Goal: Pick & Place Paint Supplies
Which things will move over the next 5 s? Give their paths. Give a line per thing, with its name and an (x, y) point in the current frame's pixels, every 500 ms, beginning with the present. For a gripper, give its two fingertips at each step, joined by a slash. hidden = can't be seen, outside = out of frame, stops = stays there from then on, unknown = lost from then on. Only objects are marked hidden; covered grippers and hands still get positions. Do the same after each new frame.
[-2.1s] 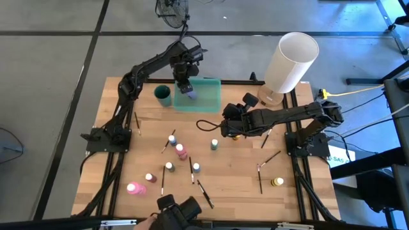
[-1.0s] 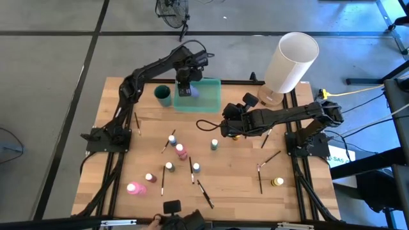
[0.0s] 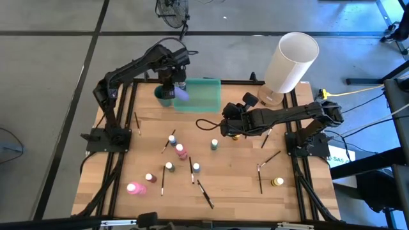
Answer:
purple paint bottle: (179, 93) (181, 96) (182, 105) (183, 115) (181, 113) (179, 112) (178, 111) (178, 111) (178, 106) (179, 100) (180, 97)
robot's left gripper: (168, 86)/(169, 91) (171, 90)/(171, 95) (168, 98)/(167, 103) (171, 107)/(169, 112) (170, 104)/(168, 110) (170, 105)/(169, 110) (171, 104)/(169, 110) (171, 105)/(169, 110) (171, 104)/(169, 110) (173, 94)/(172, 100) (178, 86)/(177, 90)
robot's right gripper: (233, 104)/(233, 104) (224, 101)/(224, 101) (196, 112)/(196, 112) (193, 111)/(193, 111) (192, 117)/(192, 117) (188, 116)/(188, 116) (186, 115)/(186, 115) (185, 115)/(185, 115) (186, 116)/(186, 116) (199, 117)/(200, 117) (202, 122)/(202, 122)

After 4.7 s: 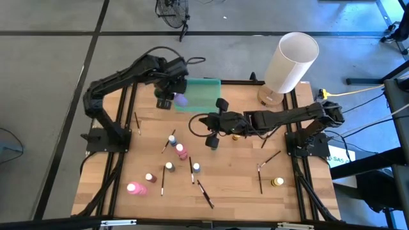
robot's left gripper: (175, 91)/(173, 96) (178, 86)/(177, 91) (179, 89)/(178, 93) (179, 89)/(178, 94) (180, 90)/(179, 94) (181, 90)/(180, 95) (181, 91)/(180, 96) (182, 91)/(181, 97) (181, 88)/(180, 96) (183, 85)/(183, 94) (186, 77)/(188, 88)
robot's right gripper: (199, 120)/(199, 120) (203, 121)/(203, 120) (204, 118)/(204, 118) (204, 118)/(204, 118) (205, 118)/(205, 118) (206, 118)/(206, 118) (206, 118)/(206, 118) (208, 117)/(208, 117) (208, 117)/(208, 117) (210, 118)/(210, 118) (213, 119)/(213, 119)

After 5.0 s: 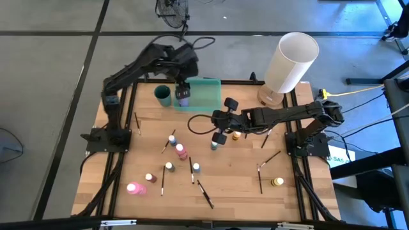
thin black paintbrush: (259, 179) (259, 179) (259, 179) (259, 179) (259, 179) (259, 179) (259, 179) (261, 177) (261, 175) (255, 176) (248, 177)
robot's left gripper: (186, 77)/(188, 88) (165, 96)/(169, 107) (169, 119)/(170, 130) (172, 131)/(171, 143) (171, 146)/(165, 157) stops
robot's right gripper: (213, 119)/(213, 119) (219, 128)/(219, 128) (233, 145)/(235, 141) (252, 155)/(258, 151) (260, 153)/(267, 150) (256, 164)/(261, 160) (252, 164)/(256, 160) (253, 169)/(258, 165) (257, 168)/(263, 164) (252, 169)/(257, 165) (245, 169)/(250, 166)

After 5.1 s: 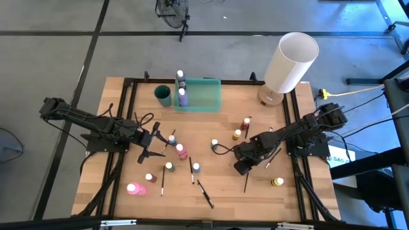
thin black paintbrush: (247, 178) (244, 172) (241, 170) (236, 168) (231, 166) (229, 167) (230, 169) (231, 173) stops
robot's left gripper: (171, 145)/(166, 156) (171, 145)/(166, 156) (173, 143)/(169, 154) (185, 136)/(184, 147) (194, 144)/(194, 150) (191, 148)/(191, 153) (190, 145)/(190, 151) (190, 142)/(190, 149) (190, 141)/(190, 148) (190, 140)/(190, 147) (189, 138)/(190, 145)
robot's right gripper: (245, 169)/(250, 165) (242, 165)/(247, 162) (240, 164)/(244, 160) (234, 162)/(238, 159) (231, 160)/(236, 157) (230, 161)/(235, 158) (230, 162)/(234, 158) (230, 165)/(232, 160) (230, 163)/(233, 158) stops

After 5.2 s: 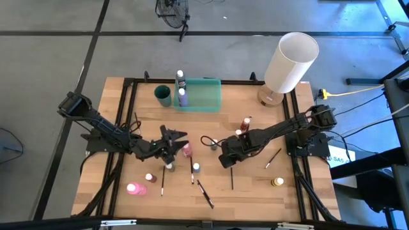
thin black paintbrush: (231, 174) (231, 174) (231, 174) (233, 174) (236, 174) (240, 174) (241, 171) (234, 160) (218, 149) (202, 147) (187, 144)
robot's left gripper: (187, 134)/(189, 141) (186, 130)/(187, 138) (186, 131)/(187, 138) (185, 130)/(187, 137) (185, 129)/(186, 137) (185, 130)/(186, 137) (185, 130)/(186, 137) (183, 126)/(185, 134) (175, 133)/(180, 141) (172, 147)/(170, 159) (174, 143)/(173, 155)
robot's right gripper: (229, 163)/(235, 160) (229, 162)/(236, 161) (229, 161)/(236, 161) (231, 162)/(238, 161) (235, 161)/(237, 161) (236, 159)/(237, 159) (233, 155)/(233, 155) (230, 151)/(230, 151) (210, 127)/(210, 127) (192, 125)/(192, 125) (178, 137)/(178, 137)

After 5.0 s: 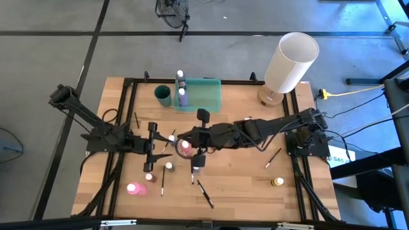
thin black paintbrush: (187, 144) (178, 141) (176, 138) (174, 137) (173, 135) (168, 120) (163, 104) (160, 92) stops
robot's left gripper: (174, 143)/(173, 155) (175, 135)/(176, 147) (178, 132)/(178, 143) (179, 132)/(179, 138) (179, 135)/(179, 135) (177, 126)/(178, 127) (163, 96)/(163, 97) (160, 82)/(160, 82) (161, 80)/(161, 81) (162, 86)/(163, 87) (162, 87)/(163, 88)
robot's right gripper: (178, 137)/(178, 137) (171, 140)/(171, 140) (170, 136)/(170, 136) (170, 135)/(170, 135) (170, 134)/(170, 133) (186, 127)/(188, 122) (207, 124)/(210, 119) (220, 114)/(223, 111) stops

